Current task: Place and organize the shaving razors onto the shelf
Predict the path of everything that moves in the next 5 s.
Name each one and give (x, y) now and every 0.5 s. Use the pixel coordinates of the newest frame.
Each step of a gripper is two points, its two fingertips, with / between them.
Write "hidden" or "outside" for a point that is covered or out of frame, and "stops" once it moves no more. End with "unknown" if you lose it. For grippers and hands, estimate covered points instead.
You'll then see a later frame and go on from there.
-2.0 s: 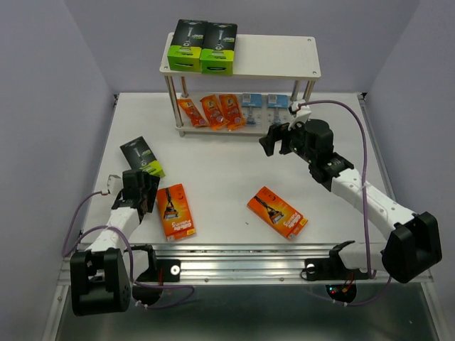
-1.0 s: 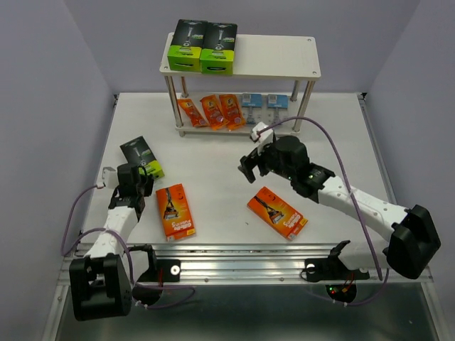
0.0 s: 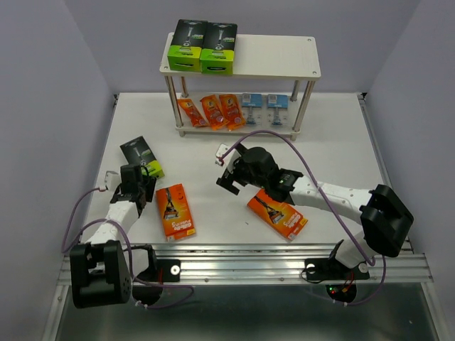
black and green razor box: (142, 158) (142, 158) (139, 158) (158, 167) (160, 170) (162, 173) (178, 164) (218, 124) (256, 58) (268, 39) (263, 46)
robot's left gripper: (151, 189)/(153, 179) (149, 182)/(149, 182) (146, 173)/(146, 173) (159, 182)/(159, 182) (160, 179)/(160, 179) (161, 179)/(161, 179) (157, 190)/(163, 172) (139, 165)/(147, 145) (144, 170)/(152, 149) (145, 171)/(154, 151) (145, 174)/(154, 153)
robot's right gripper: (222, 180)/(234, 157) (224, 179)/(235, 156) (219, 184)/(227, 160) (195, 199)/(192, 173) (178, 197)/(173, 173) (162, 193)/(156, 170) (163, 177)/(163, 165) (215, 153)/(217, 138) (264, 43)/(276, 27) (262, 46)/(269, 33) (255, 63)/(258, 50)

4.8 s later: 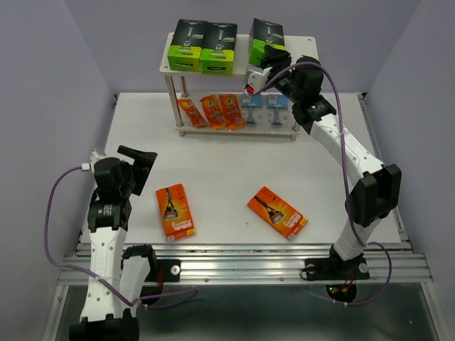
black and green razor box: (267, 44) (256, 49) (250, 52) stops
orange razor box: (176, 212) (176, 212) (176, 212) (176, 212) (178, 211) (184, 209) (190, 207) (192, 207) (194, 207) (195, 203) (197, 198)
robot's left gripper: (146, 174)/(155, 154) (146, 174)/(155, 154) (146, 175)/(155, 154) (149, 188)/(159, 168) (160, 213)/(171, 194) (168, 208)/(175, 196) (174, 205)/(179, 197) stops
robot's right gripper: (258, 61)/(262, 48) (249, 71)/(253, 54) (240, 87)/(244, 59) (247, 77)/(259, 46) (241, 126)/(258, 98) (208, 211)/(214, 183) (201, 247)/(199, 221) (196, 242)/(195, 225) (191, 241)/(191, 222) (188, 240)/(188, 224) (190, 213)/(193, 202)

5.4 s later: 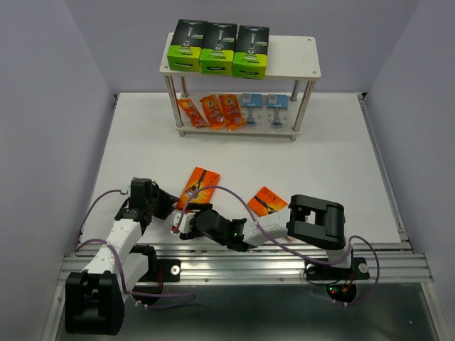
orange razor box: (198, 193) (199, 193) (199, 192) (208, 187) (216, 186) (218, 189) (220, 188) (222, 184) (218, 178) (219, 179) (223, 177)
robot's left gripper: (173, 207)/(178, 198) (174, 207)/(178, 198) (174, 206)/(179, 198) (173, 207)/(182, 190) (167, 186)/(177, 168) (183, 207)/(195, 192) (198, 210)/(200, 207) (201, 197)/(201, 197) (199, 190)/(199, 190) (198, 189)/(198, 189) (191, 191)/(201, 175)
robot's right gripper: (188, 220)/(192, 203) (185, 218)/(188, 202) (189, 210)/(190, 206) (196, 201)/(197, 198) (230, 139)/(230, 139) (246, 147)/(251, 143) (240, 165)/(265, 150) (236, 185)/(254, 164) (215, 216)/(222, 191) (208, 203)/(214, 181) (220, 181)/(222, 176)

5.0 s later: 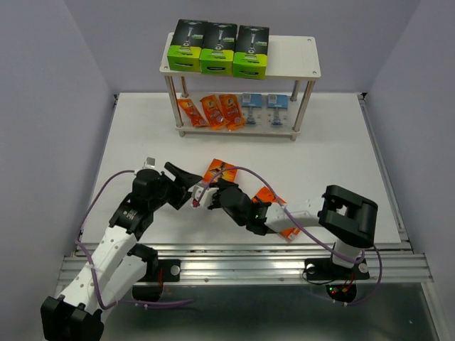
orange razor box: (220, 179) (256, 113) (289, 30) (289, 44) (288, 57) (283, 56) (279, 56) (277, 56) stops
robot's left gripper: (192, 192)/(201, 177) (186, 175)/(199, 161) (188, 174)/(202, 160) (184, 172)/(198, 158) (182, 173)/(197, 158) (179, 173)/(194, 158) (175, 173)/(189, 157) (172, 175)/(186, 159) stops
robot's right gripper: (217, 182)/(219, 177) (277, 123)/(285, 115) (285, 47)/(290, 39) (294, 65)/(297, 57) (285, 72)/(285, 65) (278, 73)/(278, 66) (275, 72)/(275, 66) (273, 73)/(273, 66) (270, 74)/(270, 63) (268, 77)/(268, 55) (266, 98)/(264, 71)

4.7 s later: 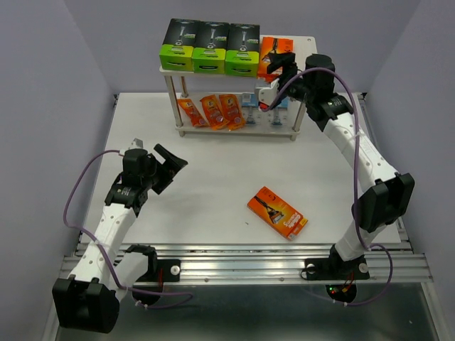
robot's left gripper: (172, 178)/(186, 162) (171, 179)/(185, 163) (173, 179)/(186, 164) (174, 180)/(188, 165) (175, 182)/(189, 169) (176, 183)/(190, 170) (175, 183)/(189, 169) (174, 184)/(188, 170) (173, 185)/(187, 171) (173, 186)/(187, 173) (194, 206)/(207, 194)
robot's right gripper: (267, 82)/(267, 57) (266, 98)/(265, 71) (264, 86)/(268, 57) (274, 88)/(279, 57) (278, 84)/(299, 54) (276, 65)/(304, 61) (274, 70)/(300, 72) (266, 69)/(290, 70) (263, 67)/(287, 66) (272, 61)/(298, 60) (312, 116)/(337, 123)

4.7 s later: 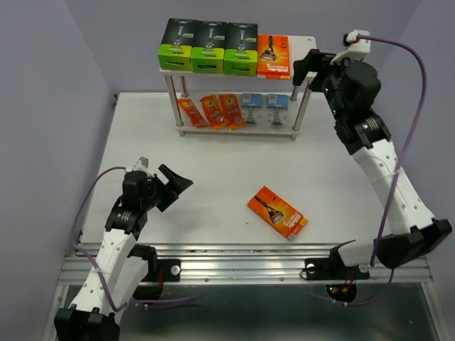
orange razor box: (277, 212) (277, 212) (278, 213) (281, 212) (283, 199) (281, 193) (279, 187) (278, 186) (276, 180) (260, 175) (255, 174)
robot's left gripper: (177, 195)/(191, 182) (208, 213)/(222, 203) (238, 211)/(253, 203) (260, 200)/(266, 198) (266, 183)/(270, 181) (254, 170)/(271, 167) (250, 204)/(263, 199) (264, 202)/(264, 202) (261, 188)/(261, 188) (249, 185)/(249, 185) (246, 185)/(246, 185)
robot's right gripper: (296, 61)/(325, 63) (299, 161)/(322, 167) (300, 192)/(323, 201) (296, 201)/(317, 214) (277, 214)/(294, 224) (269, 208)/(285, 213) (277, 195)/(294, 202) (279, 199)/(298, 205) (265, 186)/(284, 177) (250, 202)/(266, 181) (248, 201)/(260, 178)

